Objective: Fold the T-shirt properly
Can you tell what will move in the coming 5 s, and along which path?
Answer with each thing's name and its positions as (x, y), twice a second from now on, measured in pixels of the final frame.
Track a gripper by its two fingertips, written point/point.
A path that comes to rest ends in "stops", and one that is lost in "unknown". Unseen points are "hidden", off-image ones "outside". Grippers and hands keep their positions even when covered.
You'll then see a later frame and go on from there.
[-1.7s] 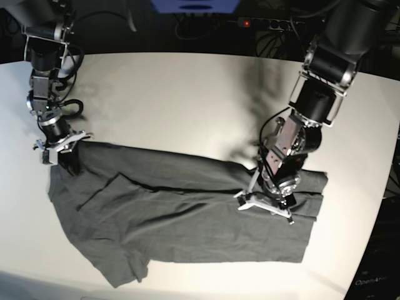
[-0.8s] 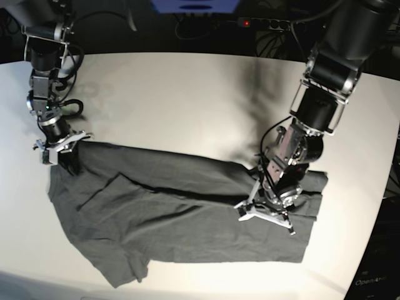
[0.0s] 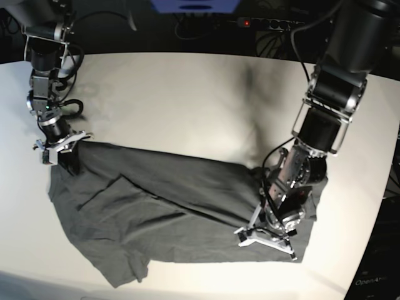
robot's left gripper: (275, 236)/(274, 234) (275, 241)/(274, 240) (275, 241)/(275, 239) (281, 239)/(280, 238) (279, 241)/(277, 236) (280, 243)/(273, 225) (273, 228)/(272, 227) (288, 210)/(287, 209) (286, 200)/(285, 199) (286, 211)/(286, 209) (290, 204)/(289, 202)

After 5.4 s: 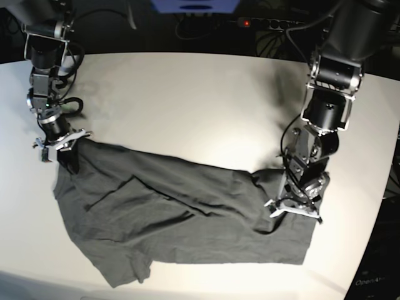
robot's left gripper: (300, 204)/(299, 203) (317, 230)/(316, 229) (296, 218)/(295, 216) (294, 201)/(293, 200) (296, 206)/(295, 204) (328, 236)/(326, 235) (300, 214)/(299, 212) (288, 206)/(287, 204) (298, 211)/(297, 209) (312, 231)/(310, 230) (334, 240)/(332, 239)
robot's right gripper: (74, 169)/(73, 169) (74, 169)/(73, 169) (74, 167)/(72, 168) (74, 167)/(72, 167) (74, 167)/(72, 167) (74, 167)/(72, 167) (74, 167)/(72, 167) (74, 167)/(72, 167) (74, 167)/(72, 167) (74, 167)/(72, 167) (71, 162)/(70, 162)

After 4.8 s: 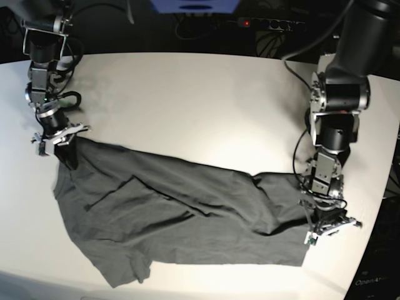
robot's left gripper: (329, 235)/(328, 234) (319, 224)/(317, 223) (318, 205)/(317, 204) (316, 187)/(314, 186) (317, 179)/(316, 178) (323, 173)/(322, 172) (323, 163)/(322, 162) (324, 158)/(323, 157) (334, 149)/(333, 148) (318, 166)/(316, 164) (308, 173)/(307, 172)
robot's right gripper: (72, 164)/(71, 164) (70, 161)/(69, 161) (67, 160)/(66, 160) (42, 178)/(41, 179) (58, 177)/(57, 177) (65, 156)/(64, 155) (83, 146)/(82, 146) (71, 151)/(70, 151) (56, 141)/(55, 141) stops

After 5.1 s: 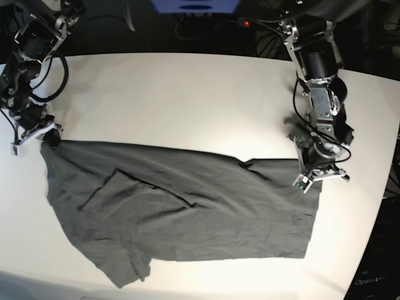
dark grey T-shirt: (177, 206) (183, 206) (188, 204) (188, 204) (188, 204) (188, 204) (188, 204) (188, 204) (188, 204) (192, 200) (194, 198)
robot's left gripper: (308, 173)/(306, 171) (317, 170)/(315, 169) (322, 153)/(320, 152) (317, 150)/(316, 149) (317, 147)/(316, 146) (317, 147)/(316, 146) (318, 143)/(317, 142) (310, 178)/(308, 176) (306, 170)/(305, 168) (311, 158)/(309, 157) (310, 147)/(309, 146)
robot's right gripper: (57, 138)/(56, 138) (53, 135)/(52, 135) (44, 123)/(44, 123) (40, 153)/(40, 153) (74, 158)/(74, 158) (90, 156)/(89, 156) (87, 152)/(86, 152) (87, 151)/(86, 151) (86, 150)/(85, 150) (84, 144)/(83, 144) (77, 133)/(77, 133)

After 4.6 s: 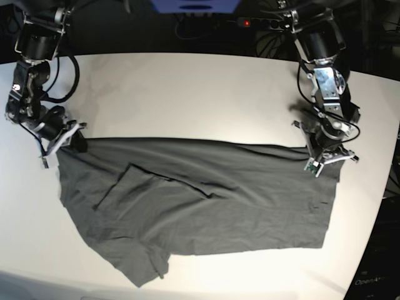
dark grey T-shirt: (193, 199) (194, 197) (195, 195) (196, 195) (196, 195) (196, 195) (196, 195) (196, 191) (196, 181) (196, 171) (192, 160)
robot's left gripper: (312, 153)/(310, 152) (310, 146)/(309, 145) (312, 141)/(310, 140) (309, 141)/(308, 140) (309, 141)/(308, 140) (309, 141)/(308, 140) (309, 139)/(307, 138) (308, 136)/(307, 135) (309, 125)/(307, 125) (308, 112)/(307, 111) (306, 104)/(305, 103)
robot's right gripper: (84, 143)/(83, 143) (75, 130)/(75, 130) (64, 107)/(63, 107) (73, 140)/(73, 140) (100, 153)/(99, 154) (104, 150)/(104, 151) (104, 139)/(104, 139) (102, 128)/(101, 128) (103, 119)/(103, 119) (100, 106)/(100, 106) (92, 90)/(91, 91)

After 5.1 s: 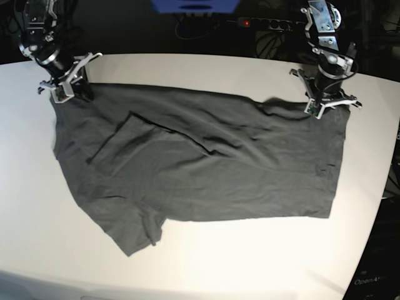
dark grey T-shirt: (191, 159) (188, 149) (185, 140) (179, 135) (178, 134) (178, 133) stops
robot's left gripper: (306, 103)/(304, 102) (304, 89)/(302, 88) (302, 81)/(301, 80) (299, 79)/(297, 78) (294, 71)/(293, 71) (291, 72)/(290, 71) (290, 66)/(288, 66) (310, 75)/(308, 74) (331, 74)/(329, 74) (344, 81)/(342, 80) (376, 95)/(375, 95)
robot's right gripper: (90, 89)/(90, 89) (81, 79)/(80, 79) (72, 73)/(72, 74) (57, 74)/(57, 74) (56, 74)/(56, 74) (57, 74)/(57, 74) (58, 74)/(57, 74) stops

